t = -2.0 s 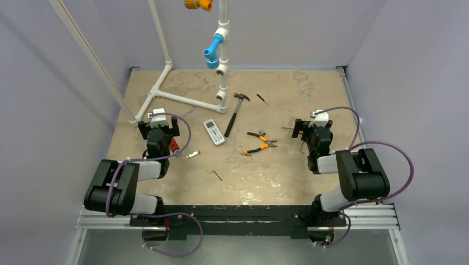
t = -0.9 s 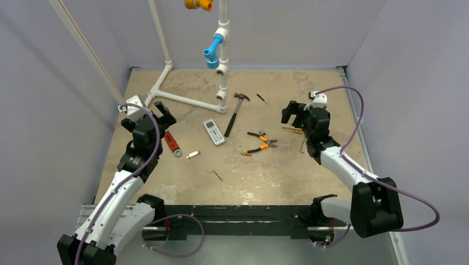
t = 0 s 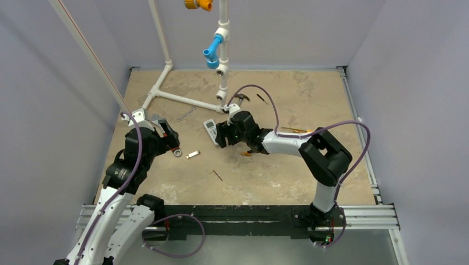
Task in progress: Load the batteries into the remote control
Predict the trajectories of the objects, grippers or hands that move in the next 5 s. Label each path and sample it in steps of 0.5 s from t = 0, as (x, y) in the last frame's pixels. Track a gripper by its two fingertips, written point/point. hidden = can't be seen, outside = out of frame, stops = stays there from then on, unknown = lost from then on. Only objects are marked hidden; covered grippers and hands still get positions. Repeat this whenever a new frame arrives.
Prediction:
white remote control: (214, 132) (214, 132) (212, 133) (212, 136) (225, 148) (229, 149) (227, 152) (226, 152) (224, 152) stops
robot's left gripper: (156, 141)/(177, 134) (157, 141)/(178, 134) (158, 142)/(179, 135) (159, 142)/(180, 135) (176, 150)/(192, 142) (194, 153)/(206, 144) (203, 151)/(213, 143) (206, 151)/(216, 142) (211, 150)/(219, 143) (218, 149)/(222, 146) (221, 147)/(223, 145)
robot's right gripper: (216, 140)/(227, 134) (207, 138)/(219, 130) (210, 142)/(219, 135) (213, 144)/(220, 138) (226, 157)/(233, 152) (229, 160)/(236, 156) (226, 163)/(233, 159) (225, 163)/(232, 160) stops

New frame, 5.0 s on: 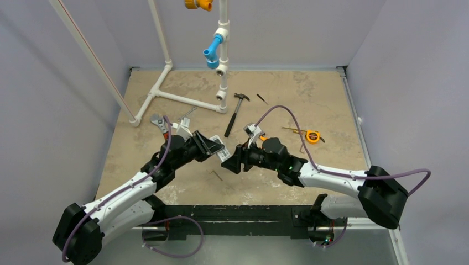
white remote control: (222, 150) (220, 149) (219, 143) (223, 145) (228, 146) (233, 147) (232, 145) (228, 143) (229, 144) (228, 145) (230, 147)
robot's left gripper: (221, 147)/(223, 145) (220, 143)/(221, 142) (220, 136)/(220, 136) (219, 137)/(219, 137) (217, 134)/(222, 130) (216, 139)/(223, 131) (219, 141)/(226, 131) (222, 137)/(224, 136) (223, 140)/(224, 139) (222, 141)/(223, 141) (226, 143)/(227, 143)
robot's right gripper: (222, 164)/(229, 159) (226, 157)/(233, 153) (226, 155)/(227, 154) (223, 155)/(223, 155) (233, 141)/(234, 140) (245, 149)/(247, 146) (237, 149)/(239, 146) (233, 146)/(235, 144) (230, 160)/(242, 143) (237, 155)/(250, 140) (235, 168)/(247, 152)

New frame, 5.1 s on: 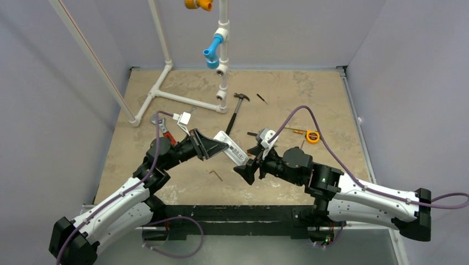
white remote control: (231, 148) (232, 148) (232, 149) (231, 153) (232, 157) (235, 166) (240, 176) stops
white battery cover: (239, 156) (239, 156) (240, 157) (237, 161) (238, 165) (240, 175) (244, 186) stops
robot's left gripper: (227, 144)/(227, 144) (227, 145)/(228, 145) (226, 144)/(229, 144) (227, 143)/(228, 143) (226, 145)/(228, 144) (234, 159)/(235, 159) (241, 167)/(241, 167) stops
robot's right gripper: (234, 168)/(246, 152) (233, 165)/(239, 157) (233, 166)/(239, 158) (231, 169)/(237, 161) (232, 173)/(241, 156) (251, 180)/(254, 164) (253, 193)/(251, 182) (249, 193)/(247, 184) (246, 190)/(245, 184) stops

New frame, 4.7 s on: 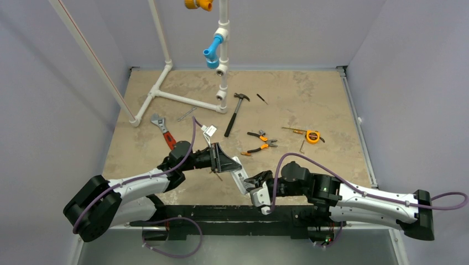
white battery cover: (245, 185) (245, 182) (245, 181) (249, 180) (250, 180) (251, 182) (258, 189) (273, 203) (282, 212) stops
robot's right gripper: (245, 188)/(244, 182) (246, 185)/(245, 179) (247, 184)/(246, 178) (250, 183)/(249, 177) (252, 183)/(251, 176) (252, 185)/(251, 173) (253, 189)/(252, 175) (255, 185)/(256, 172) (269, 166)/(276, 162) (277, 197)/(282, 197) (272, 211)/(276, 210)

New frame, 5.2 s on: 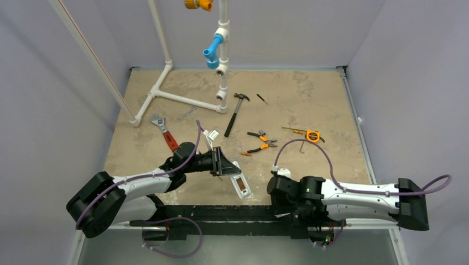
white remote control: (240, 179) (240, 179) (240, 179) (240, 179) (235, 180) (230, 183) stops
white battery cover: (282, 212) (282, 212) (282, 212) hidden hidden hidden (265, 149) stops
robot's left gripper: (240, 171)/(241, 171) (240, 171)/(241, 171) (240, 171)/(241, 171) (240, 171)/(241, 171) (236, 171)/(238, 171) (230, 174)/(231, 174) stops
robot's right gripper: (272, 213)/(275, 213) (273, 215)/(275, 214) (273, 214)/(273, 214) (270, 194)/(270, 194) (275, 151)/(275, 151) (261, 145)/(261, 145) (259, 140)/(261, 142) (261, 135)/(267, 139) (264, 147)/(271, 146) (265, 151)/(271, 149) (264, 151)/(269, 150)

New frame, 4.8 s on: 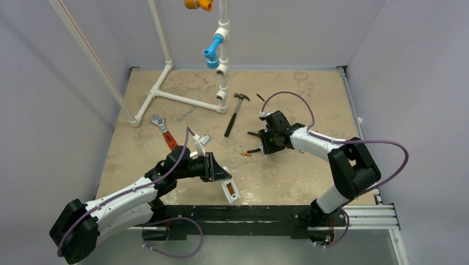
white battery cover: (265, 149) (265, 149) (262, 148) (258, 147) (258, 148) (262, 147) hidden hidden (268, 171) stops
robot's left gripper: (229, 176)/(231, 176) (229, 176)/(231, 176) (229, 176)/(231, 176) (229, 176)/(231, 176) (229, 176)/(231, 176) (229, 176)/(230, 176) (225, 174)/(227, 174) (222, 175)/(224, 175) stops
robot's right gripper: (264, 151)/(269, 150) (263, 150)/(267, 149) (261, 150)/(264, 149) (259, 148)/(260, 148) (260, 149)/(260, 149) (262, 148)/(262, 148) (270, 160)/(270, 160) (276, 165)/(276, 165) (274, 170)/(274, 170) (267, 174)/(270, 171) (253, 162)/(259, 159)

